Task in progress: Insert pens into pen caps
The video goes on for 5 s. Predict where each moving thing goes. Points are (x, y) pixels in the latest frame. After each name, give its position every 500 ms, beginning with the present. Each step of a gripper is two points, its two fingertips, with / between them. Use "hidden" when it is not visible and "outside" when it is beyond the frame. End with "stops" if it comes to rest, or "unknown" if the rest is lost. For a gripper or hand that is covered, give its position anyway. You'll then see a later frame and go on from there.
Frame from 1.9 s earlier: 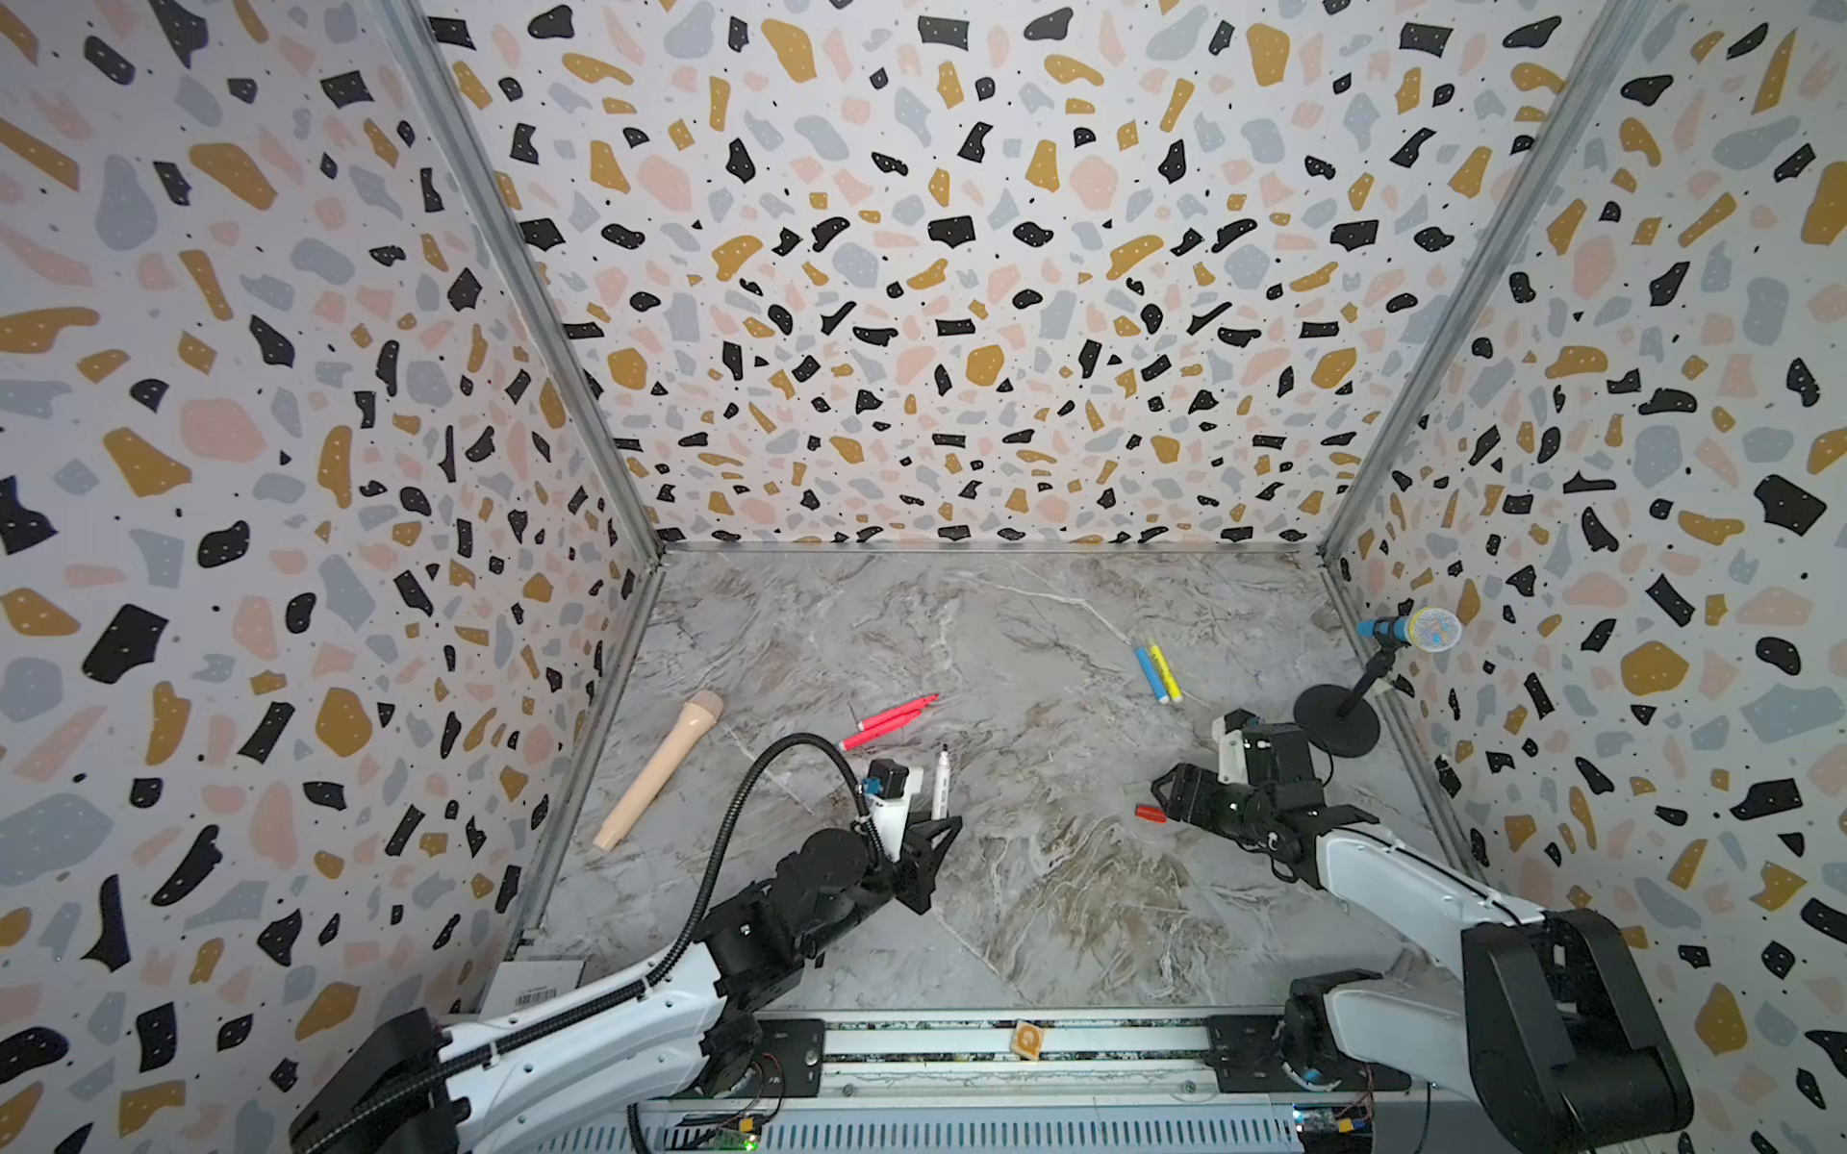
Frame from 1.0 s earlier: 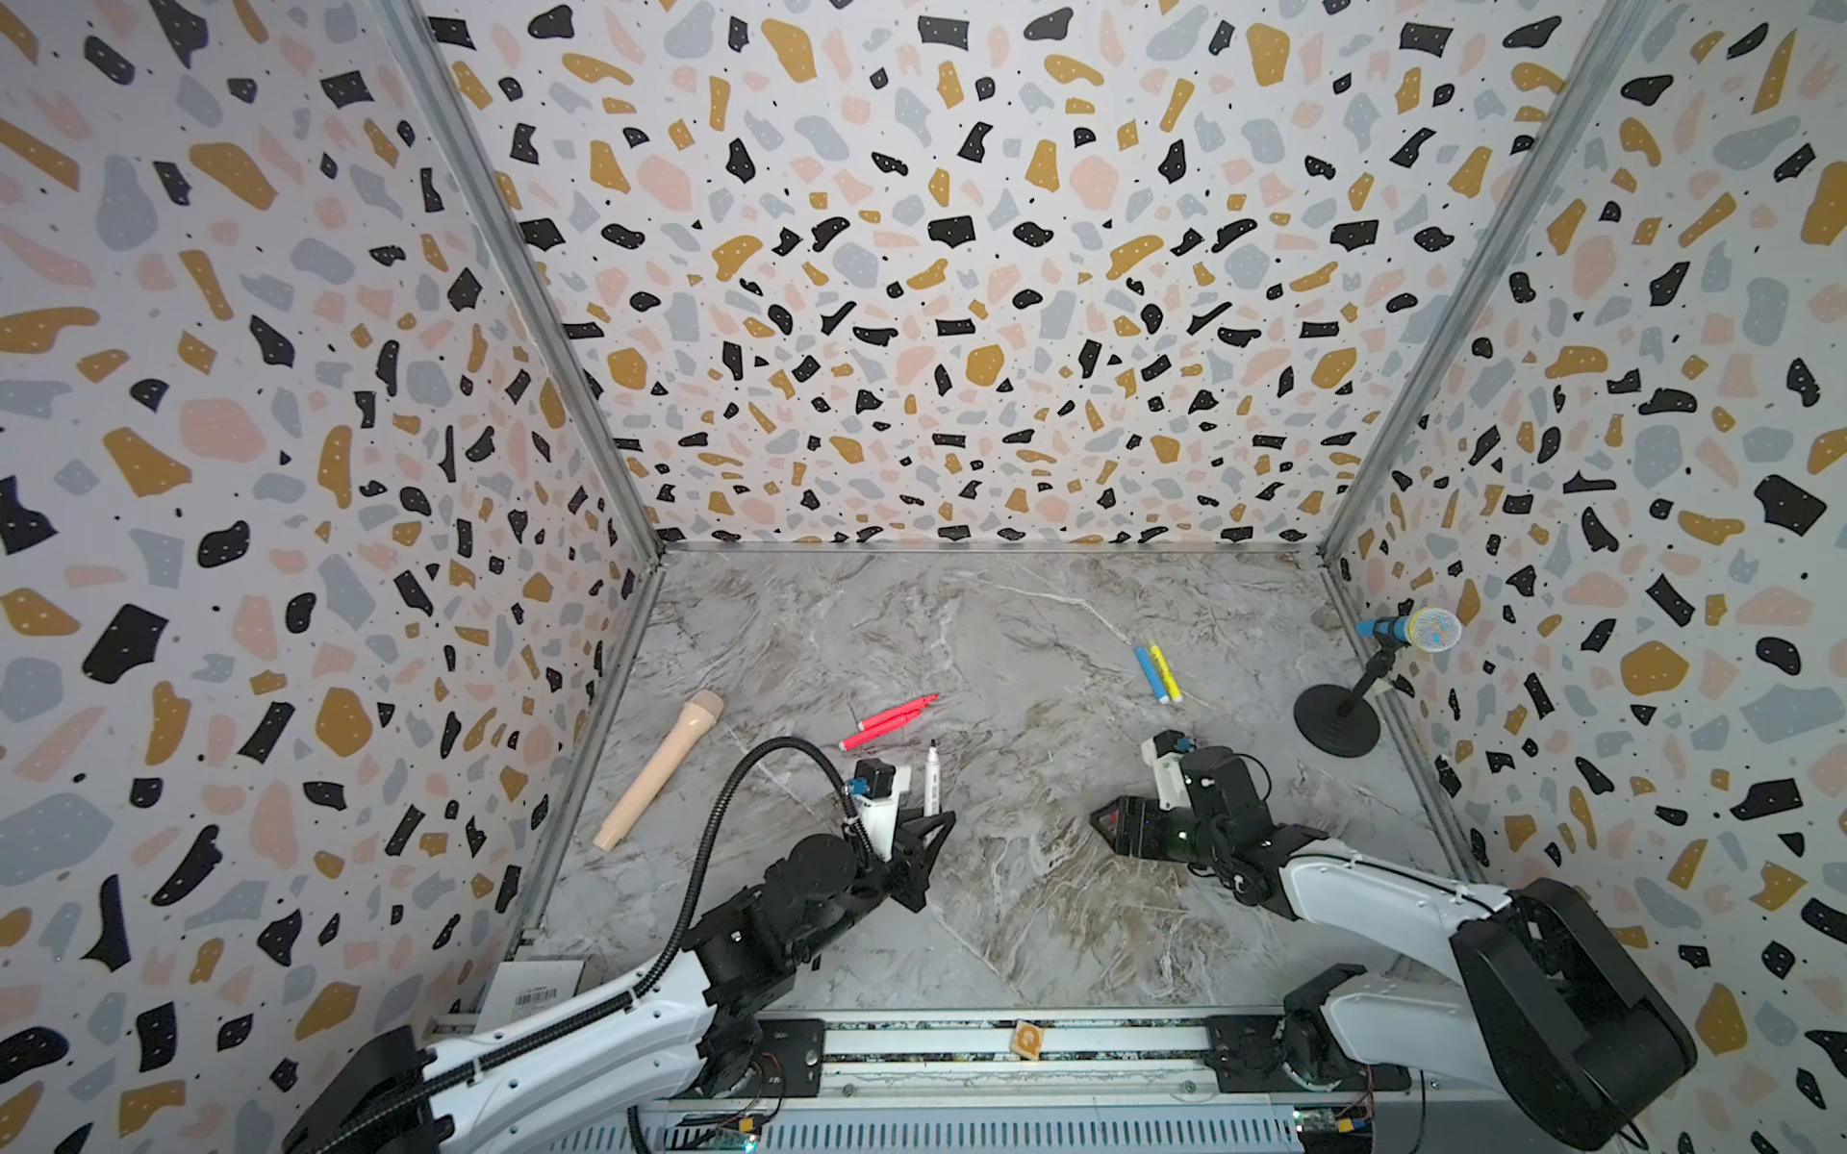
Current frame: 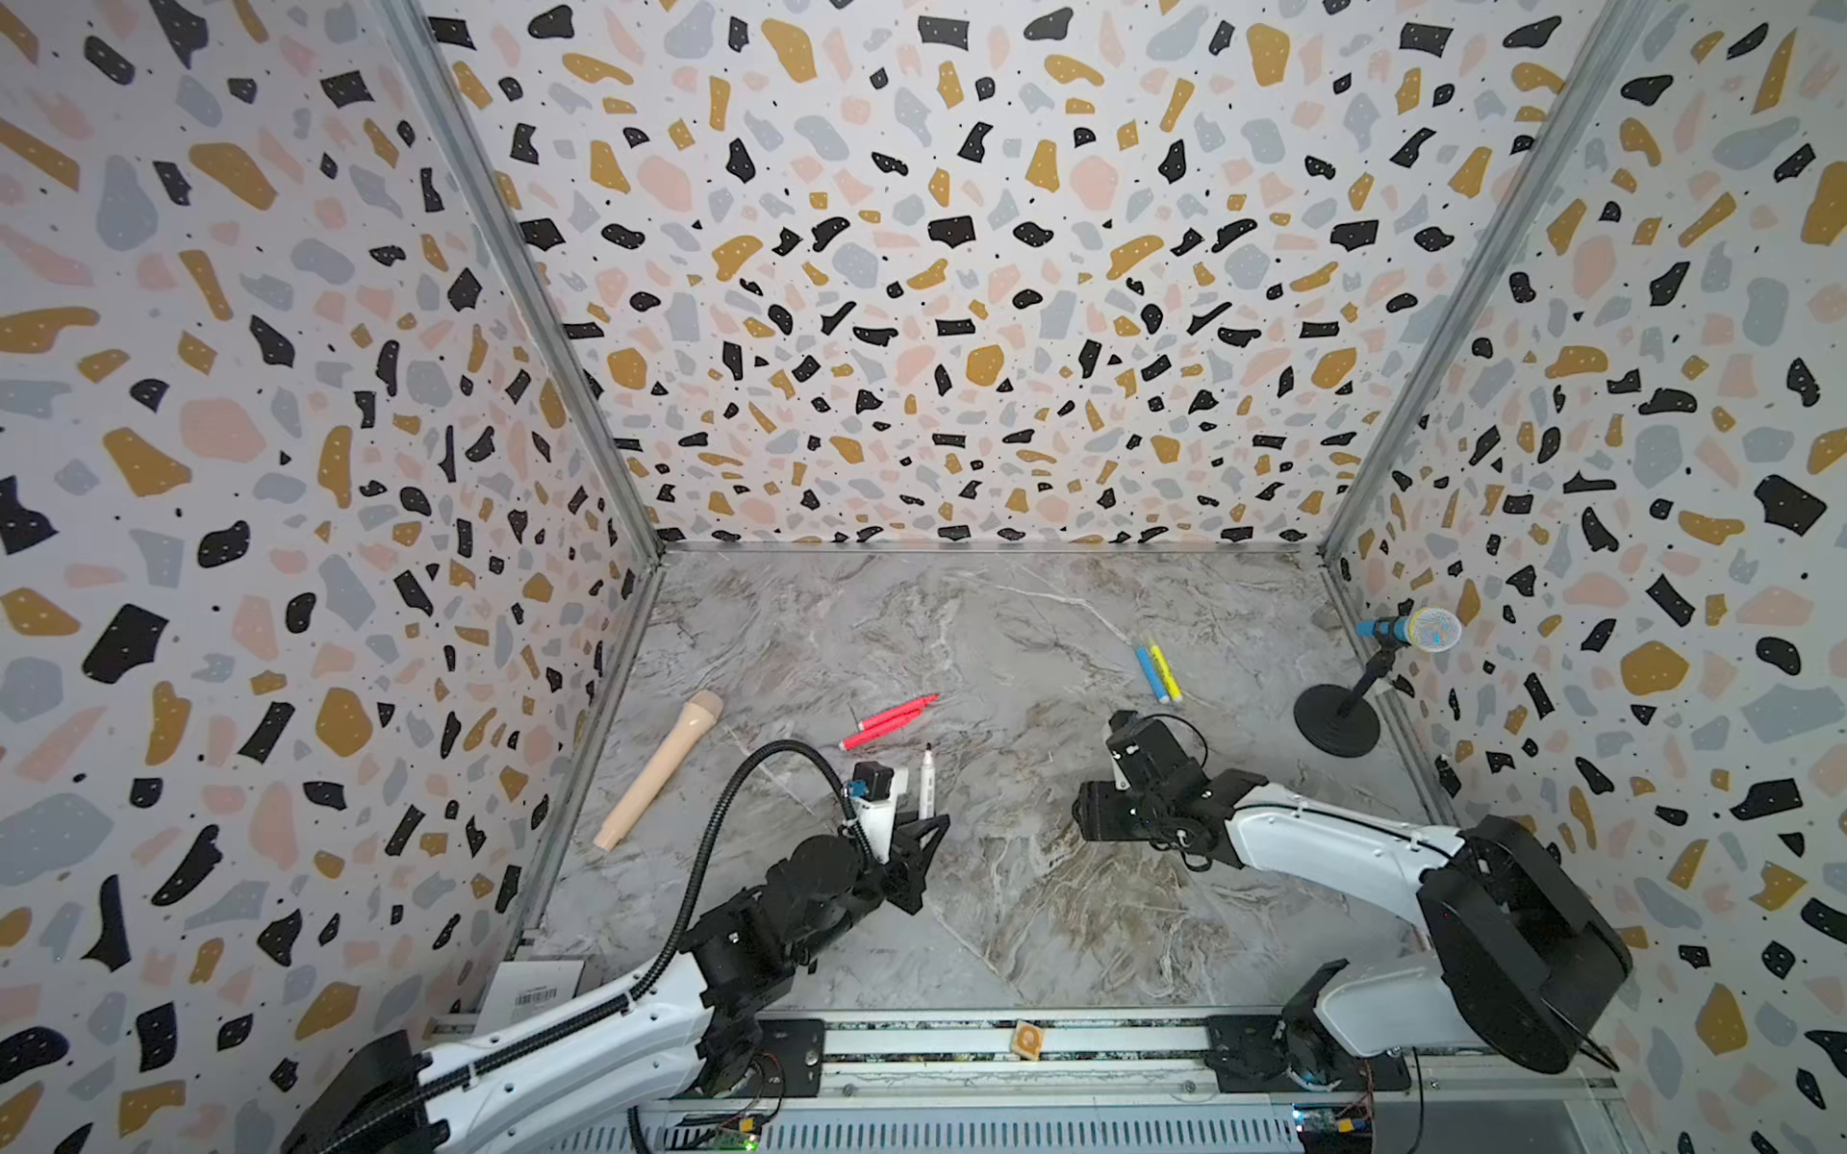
white pen: (926, 785) (923, 785) (923, 785) (923, 785) (923, 785) (923, 785) (926, 790) (933, 794) (942, 803) (956, 813) (989, 833)
red pen cap: hidden hidden hidden hidden hidden (1097, 840) hidden hidden hidden hidden (1083, 741)
left gripper: (921, 816)/(947, 819) (918, 816)/(944, 819) (918, 816)/(944, 819) (918, 816)/(944, 819) (918, 816)/(944, 819) (918, 816)/(944, 819) (923, 821)/(946, 824) (927, 825)/(953, 829) (939, 832)/(962, 837) (953, 844)/(976, 850) (986, 865)/(1008, 872)
right gripper: (1076, 805)/(1085, 837) (1056, 796)/(1068, 825) (1019, 822)/(1033, 854) (1030, 848)/(1045, 880) (1042, 822)/(1055, 854) (1053, 796)/(1065, 828) (1070, 815)/(1084, 845) (1076, 825)/(1091, 854) (1077, 824)/(1091, 847) (1080, 767)/(1093, 785) (1076, 726)/(1086, 739)

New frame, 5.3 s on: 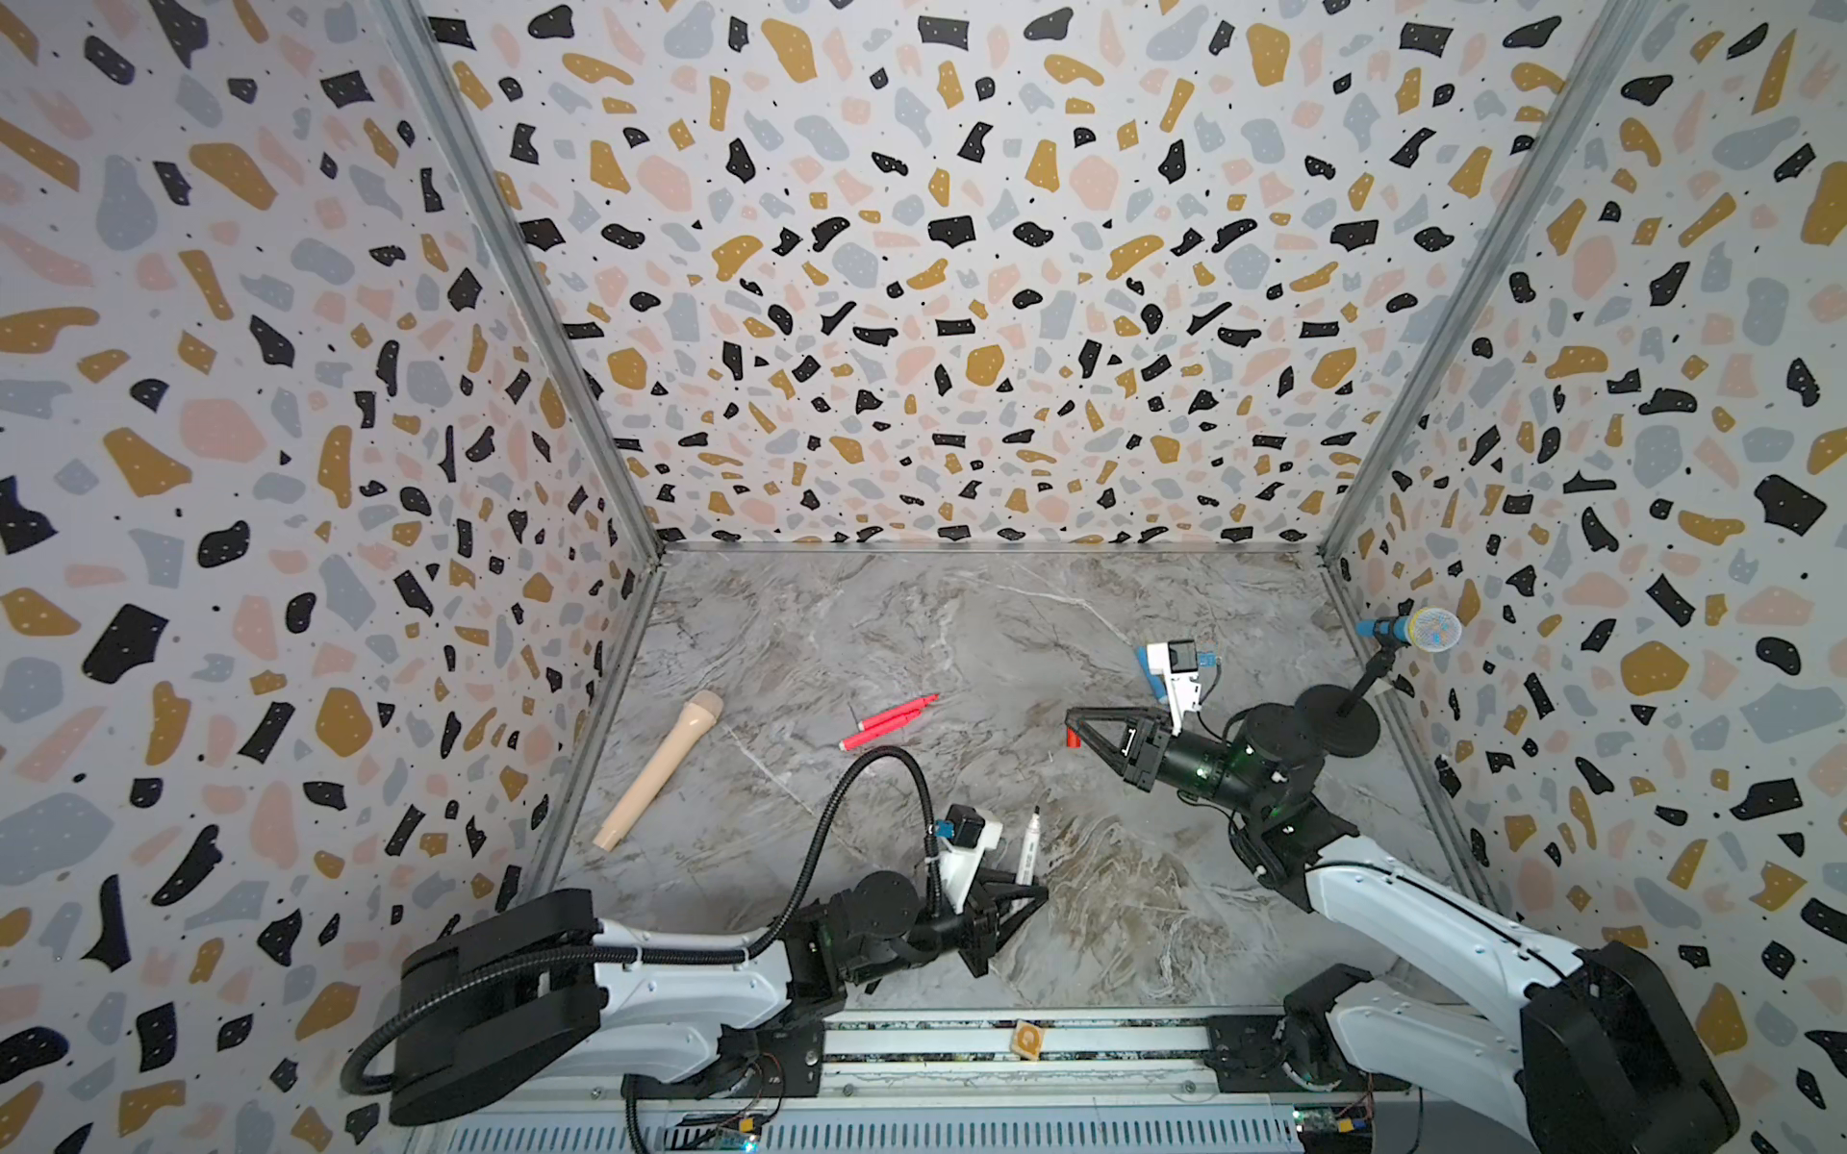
white pen: (1027, 854) (1050, 831) (1054, 829) (1056, 832) (1056, 837) (1052, 846) (1045, 851) (1016, 817) (990, 790) stops
red pen cap: (1071, 736) (1062, 756) (1062, 765) (1061, 780) (1061, 794) (1062, 803) (1056, 811) (1023, 777) (993, 750) stops
left gripper: (1025, 886)/(1045, 894) (1050, 863)/(1071, 871) (1054, 860)/(1074, 869) (1056, 863)/(1077, 871) (1055, 867)/(1078, 876) (1049, 877)/(1071, 887) (1042, 883)/(1062, 894) (1016, 848)/(1038, 857) (993, 819)/(1016, 828) (978, 816)/(1001, 825) (978, 814)/(1004, 828)
right gripper: (1068, 715)/(1074, 727) (1059, 733)/(1062, 744) (1059, 740)/(1062, 751) (1058, 754)/(1062, 765) (1059, 770)/(1064, 782) (1059, 783)/(1064, 795) (1053, 790)/(1059, 802) (1042, 752)/(1035, 784) (1027, 730)/(1010, 777) (998, 776)/(981, 811) (981, 790)/(978, 808)

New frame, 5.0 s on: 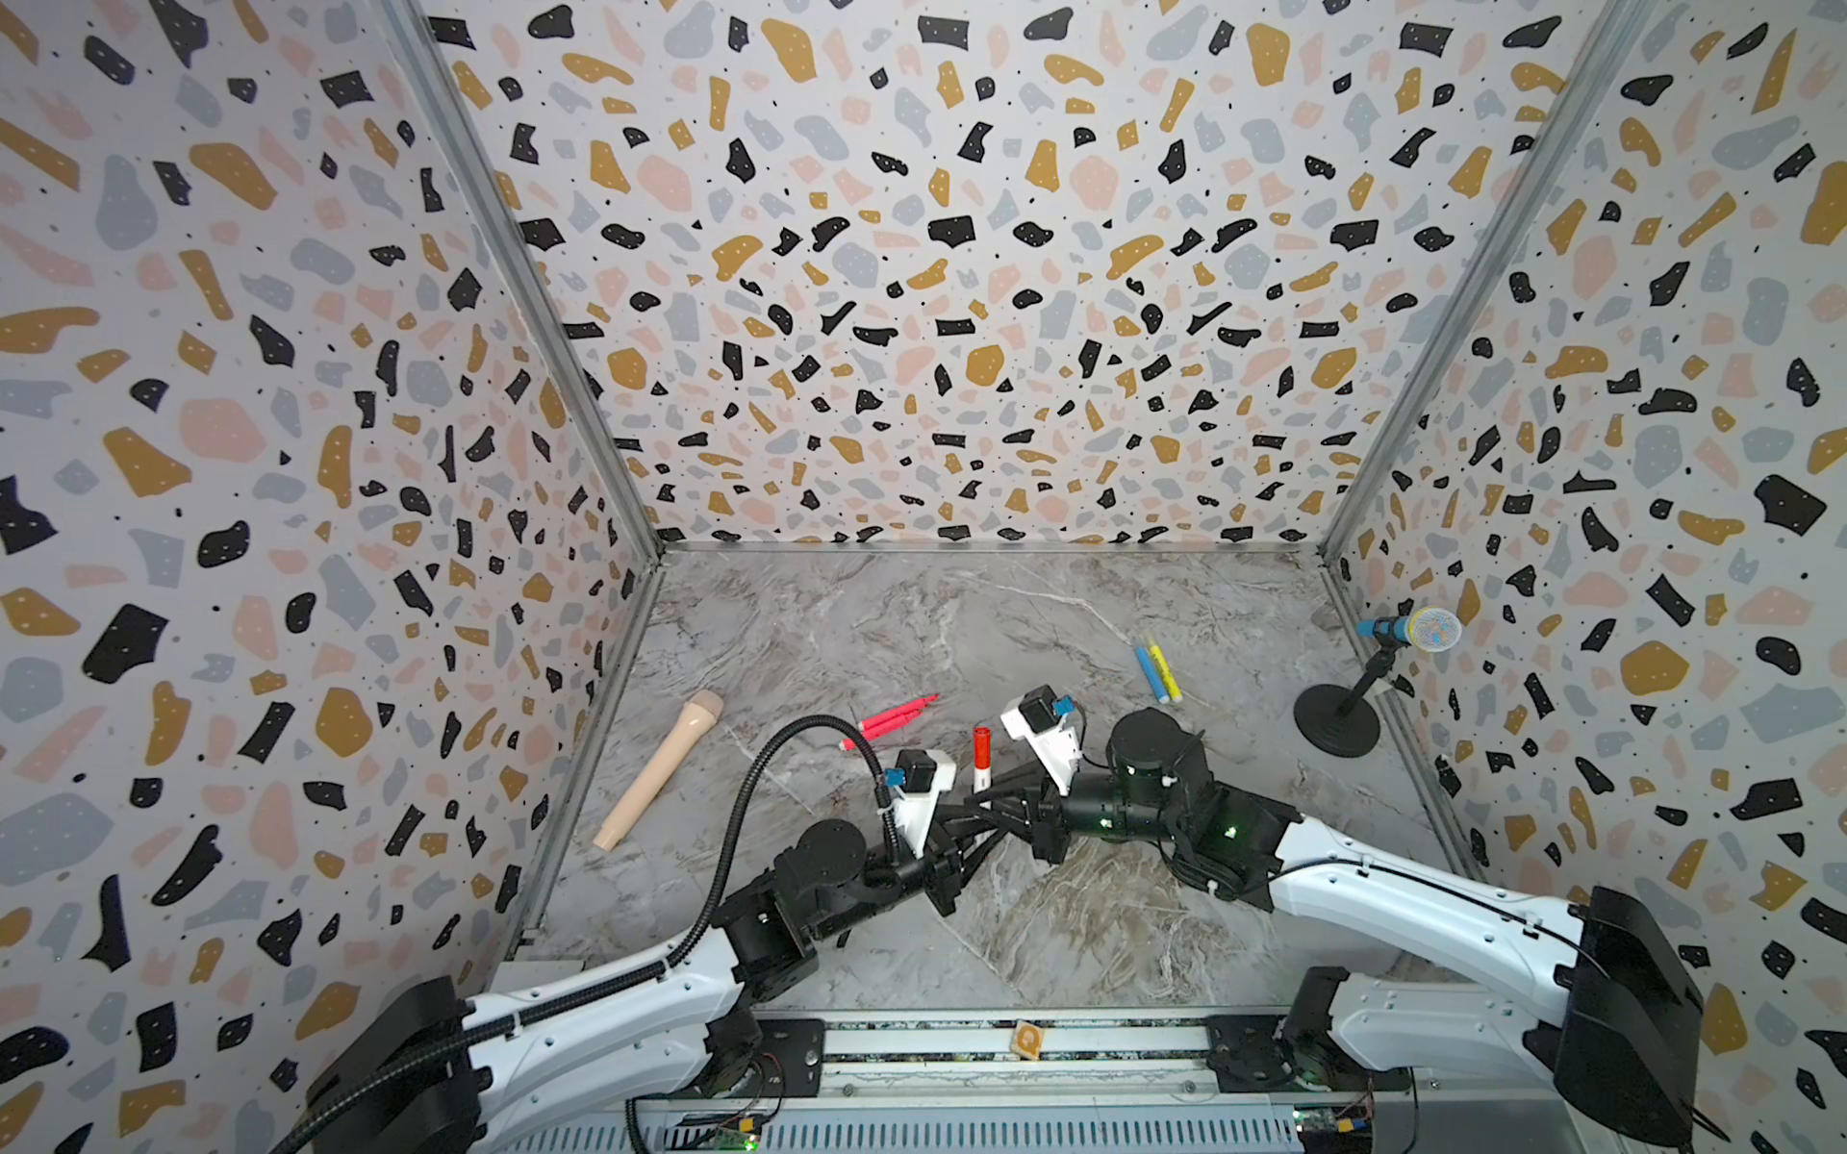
white pen: (981, 788) (1046, 701) (1086, 673) (1106, 664) (1120, 669) (1091, 686) (1086, 690) (1113, 684) (1137, 684) stops
red pen cap: (981, 747) (1054, 644) (1074, 620) hidden (1091, 630) (1061, 650) (1045, 655) hidden hidden hidden (1108, 640)
left gripper: (978, 814)/(1004, 828) (935, 797)/(977, 817) (912, 806)/(955, 821) (906, 808)/(949, 822) (903, 808)/(947, 822) (903, 808)/(946, 822) (900, 808)/(943, 819) (897, 808)/(941, 819) (897, 806)/(940, 817) (886, 777)/(922, 788) (874, 747)/(903, 759)
right gripper: (981, 790)/(978, 808) (1038, 688)/(1043, 702) (1072, 663)/(1088, 675) (1089, 659)/(1107, 665) (1101, 654)/(1122, 658) (1081, 659)/(1105, 666) (1063, 683)/(1089, 683) (1090, 681)/(1115, 681) (1109, 680)/(1133, 681) (1084, 712)/(1115, 735) (1059, 744)/(1097, 788)

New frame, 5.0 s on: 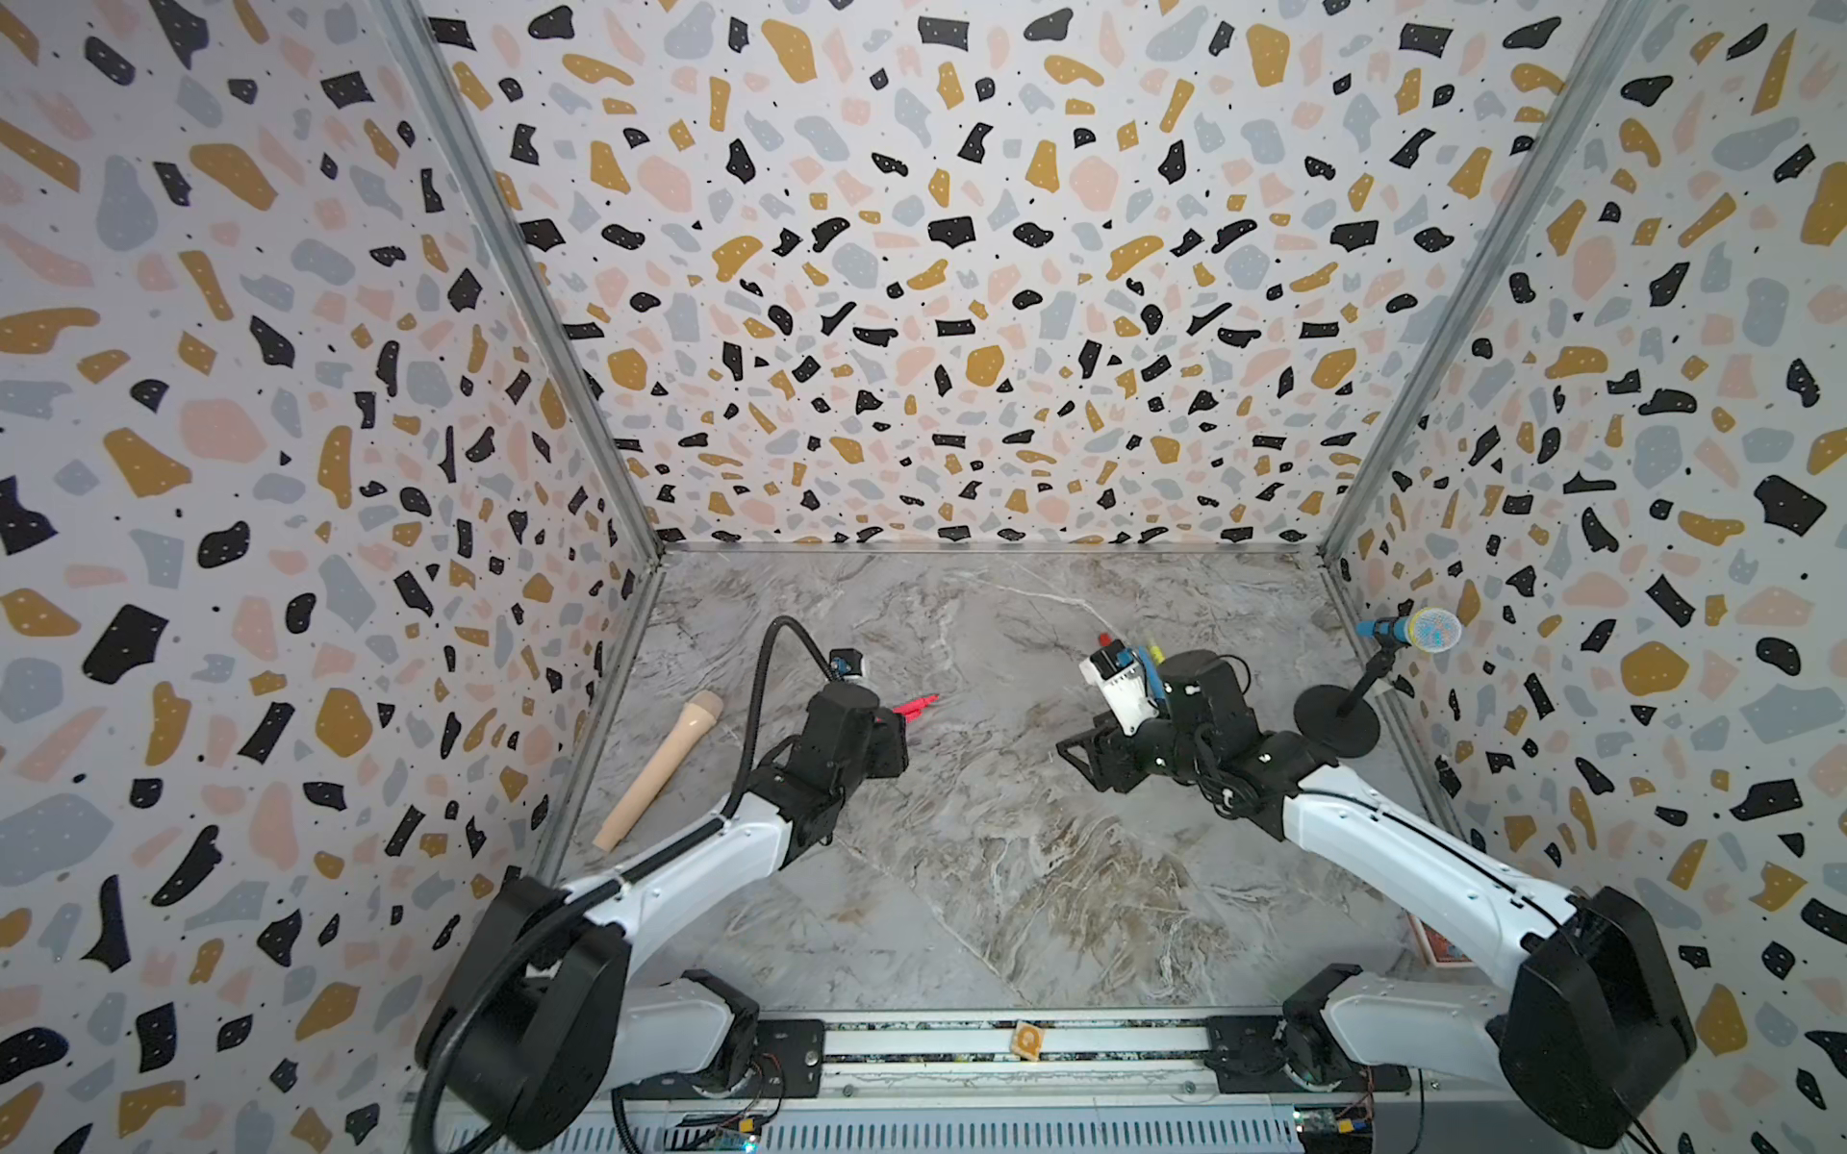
pink highlighter pen: (880, 727) (880, 727) (880, 727) (884, 729) (895, 736) (926, 758) (967, 800) (991, 790) (994, 788) (1001, 788) (1011, 790)
left gripper: (874, 747)/(903, 759) (863, 747)/(889, 759) (870, 739)/(890, 749) (878, 745)/(895, 756) (892, 756)/(909, 768) (921, 780)/(939, 791) (951, 819)/(969, 827) (968, 817)/(988, 825) (973, 819)/(994, 827) (981, 817)/(1003, 826) (991, 819)/(1011, 827)
right gripper: (1059, 744)/(1097, 788) (1053, 790)/(1102, 834) (1050, 792)/(1102, 835) (1054, 796)/(1106, 840) (1061, 799)/(1113, 846) (1069, 804)/(1124, 857) (1075, 827)/(1132, 884) (1076, 843)/(1129, 897) (1043, 832)/(1102, 883) (1016, 805)/(1075, 853) (1003, 771)/(1057, 813)

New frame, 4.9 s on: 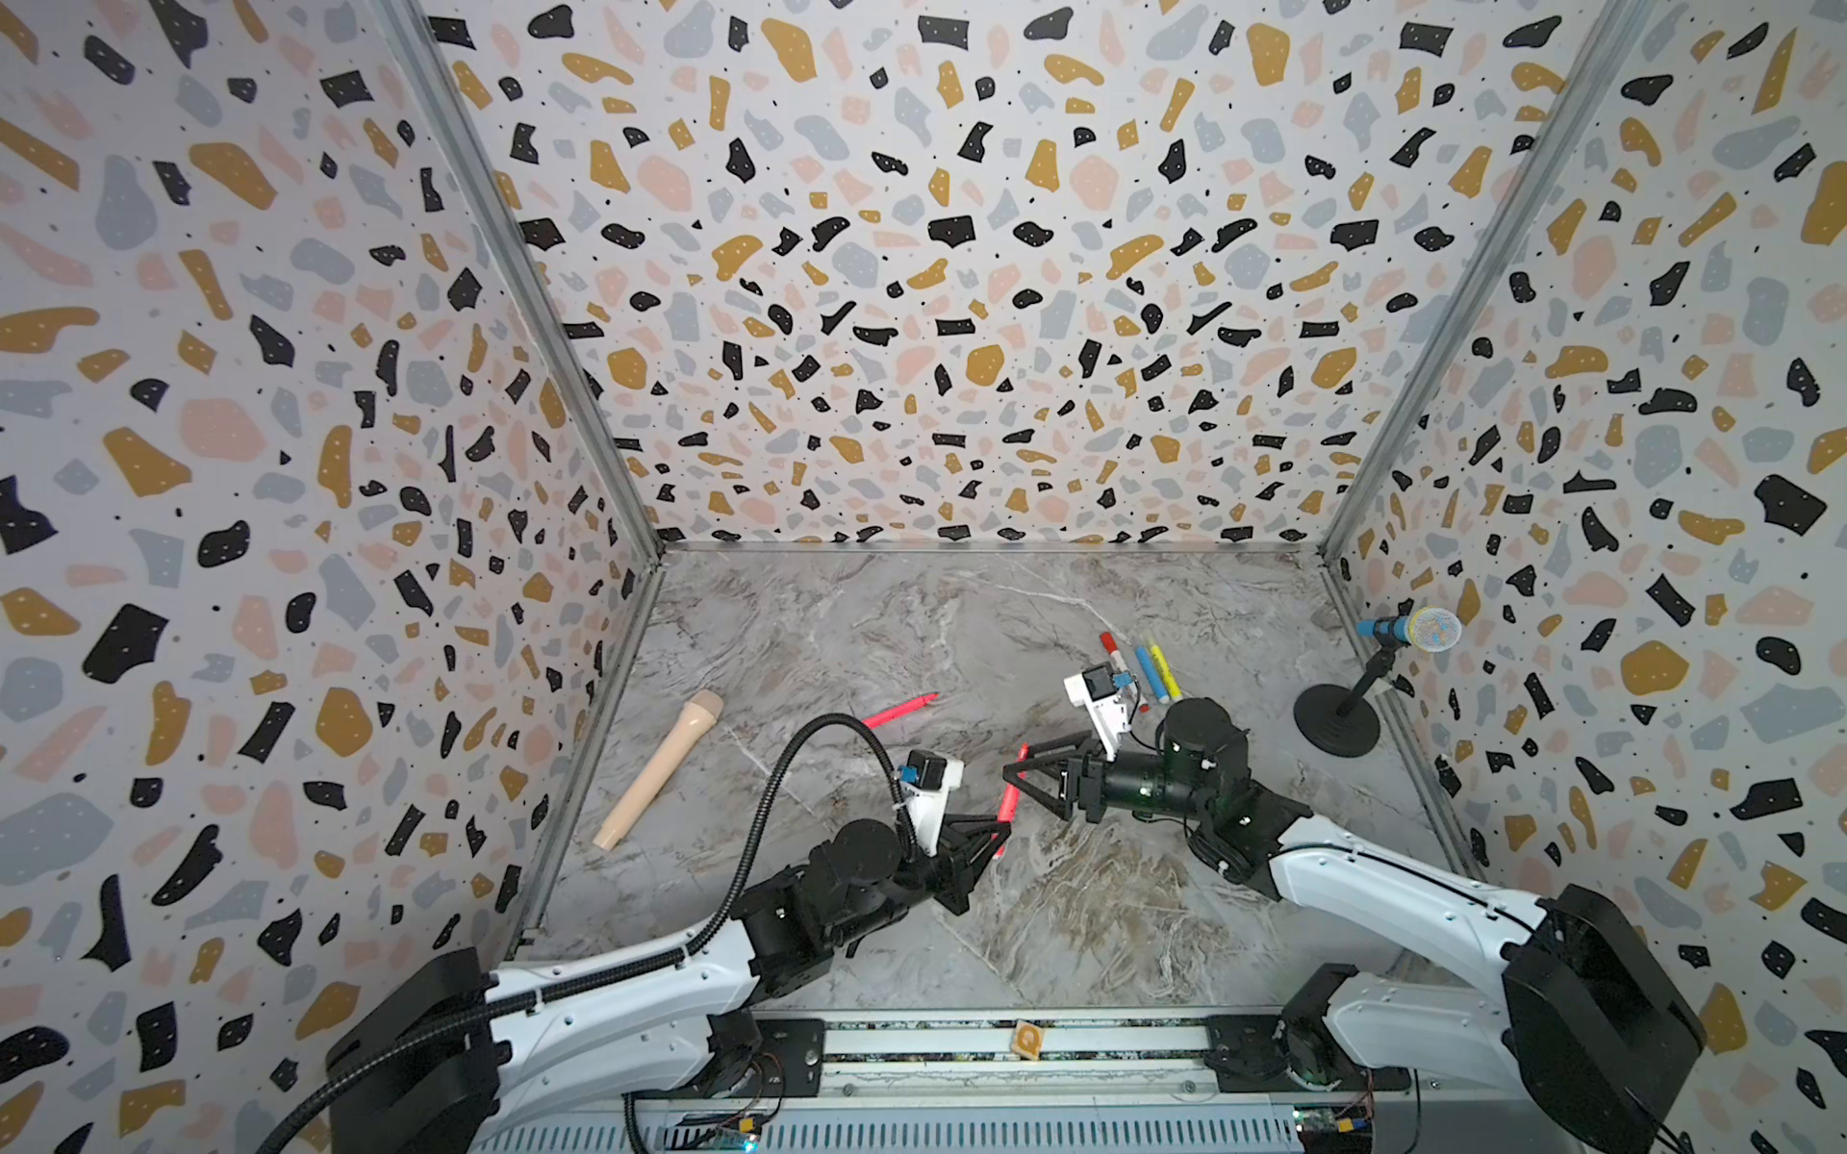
right gripper: (1004, 770)/(1059, 814) (998, 773)/(1050, 811) (1001, 788)/(1030, 811) (1001, 790)/(1022, 808) (1001, 788)/(1025, 811) (1003, 798)/(1027, 821) (1002, 809)/(1027, 829) (1024, 788)/(1071, 831) (1123, 754)/(1151, 794) (1160, 753)/(1166, 782) (1163, 753)/(1166, 782)

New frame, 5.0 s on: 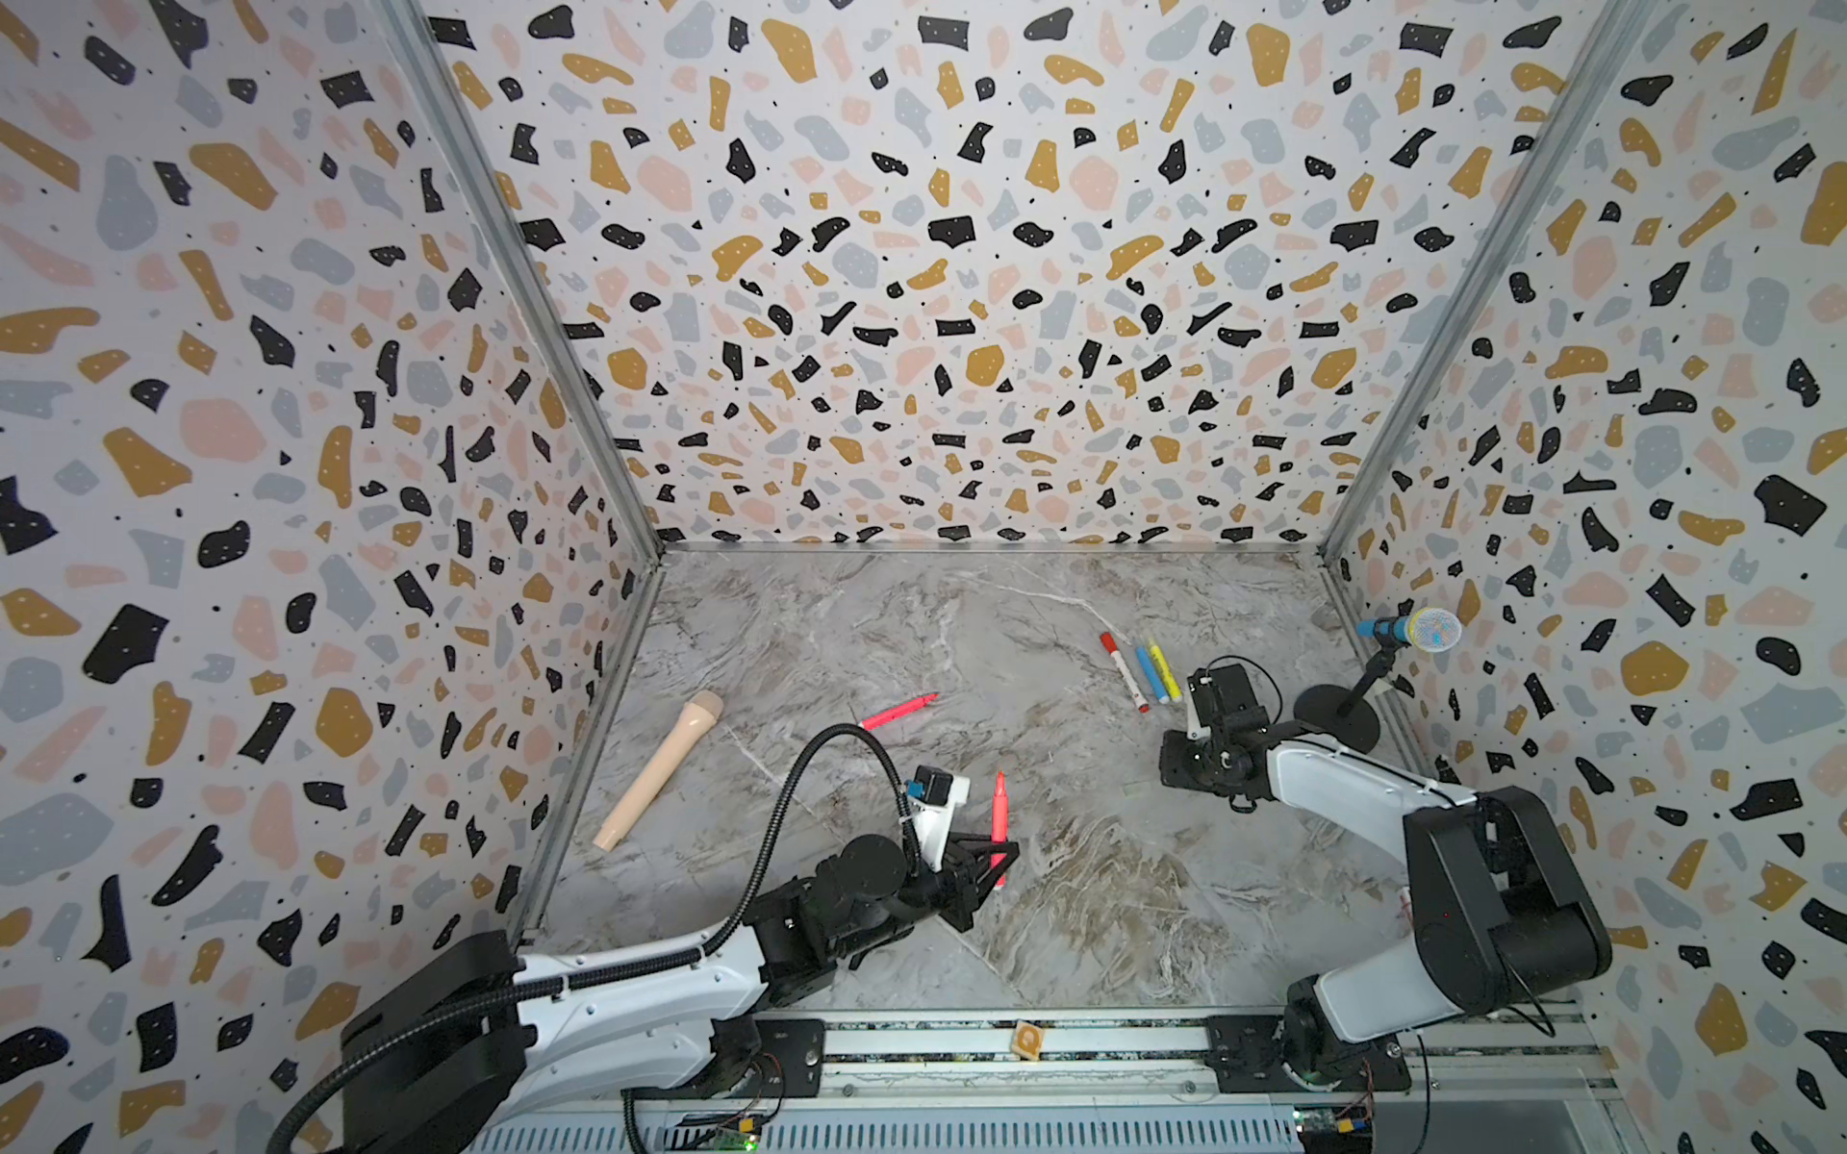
pink highlighter pen: (998, 816) (998, 816) (999, 818) (1004, 825) (1054, 842) (1063, 834) (1061, 828) (1058, 830) (1056, 835) (1051, 846) (1045, 854)
translucent pen cap: hidden hidden hidden (1111, 713) (1078, 734) (1068, 748) (1064, 766) (1061, 781) (1059, 792) (1059, 805) (1053, 814)
left gripper: (996, 840)/(1019, 848) (996, 840)/(1019, 848) (996, 840)/(1019, 850) (998, 845)/(1021, 856) (1046, 864)/(1069, 876) (1059, 857)/(1082, 866) (1056, 850)/(1079, 860) (1055, 851)/(1078, 862) (1052, 858)/(1076, 870) (1046, 869)/(1069, 881) (1039, 877)/(1059, 889)
right gripper: (1163, 753)/(1166, 782) (1157, 750)/(1160, 776) (1145, 745)/(1150, 764) (1110, 707)/(1114, 718) (1075, 723)/(1078, 734) (1066, 736)/(1068, 748) (1061, 753)/(1064, 763) (1058, 767)/(1061, 778) (1056, 780)/(1059, 789) (1056, 791)/(1059, 802) (1050, 799)/(1053, 811)

